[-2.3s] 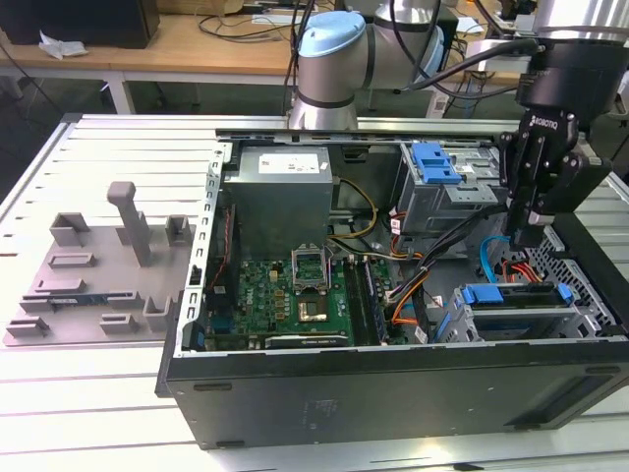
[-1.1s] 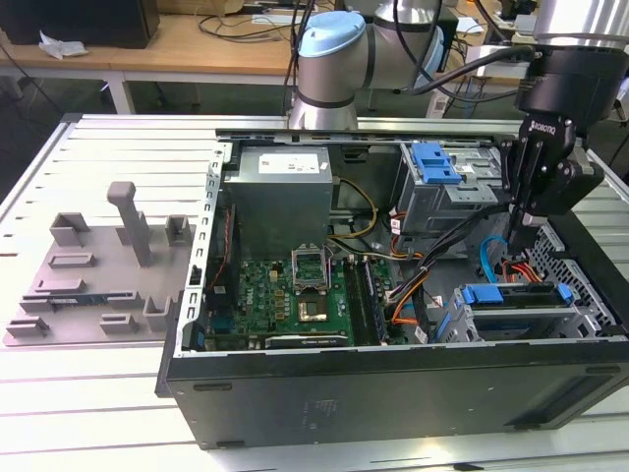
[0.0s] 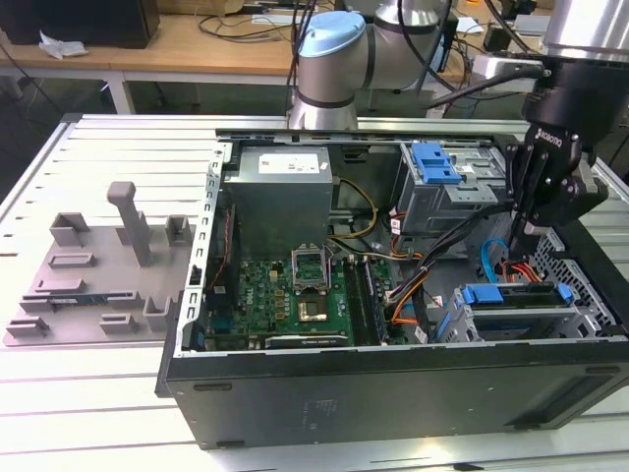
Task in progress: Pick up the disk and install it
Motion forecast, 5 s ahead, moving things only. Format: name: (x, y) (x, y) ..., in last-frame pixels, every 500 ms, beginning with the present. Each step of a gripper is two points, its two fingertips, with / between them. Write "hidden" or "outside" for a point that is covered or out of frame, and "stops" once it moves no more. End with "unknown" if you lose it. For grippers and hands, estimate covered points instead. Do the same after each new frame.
gripper: (516, 247)/(519, 250) (515, 247)/(518, 250) (516, 247)/(518, 250) (516, 247)/(518, 251) (515, 246)/(517, 251) (515, 248)/(517, 253) (518, 253)/(520, 257) (523, 261)/(525, 265) (526, 267)/(528, 271) stops

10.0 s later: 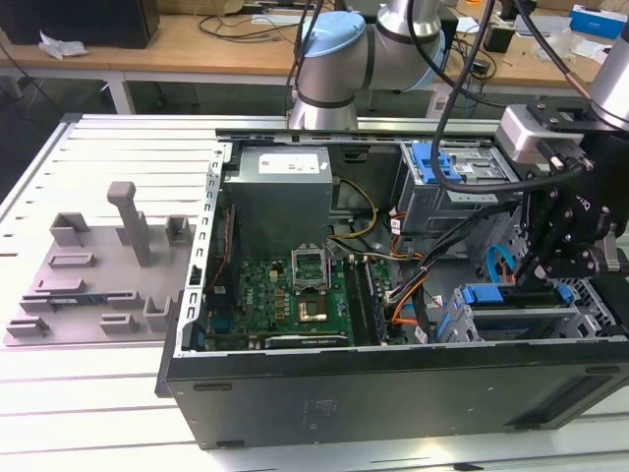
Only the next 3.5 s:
gripper: (524, 277)/(526, 282) (523, 277)/(525, 282) (520, 282)/(522, 287) (523, 273)/(528, 284) (530, 262)/(536, 273) (544, 244)/(550, 254) (552, 242)/(552, 243) (552, 242)/(552, 243)

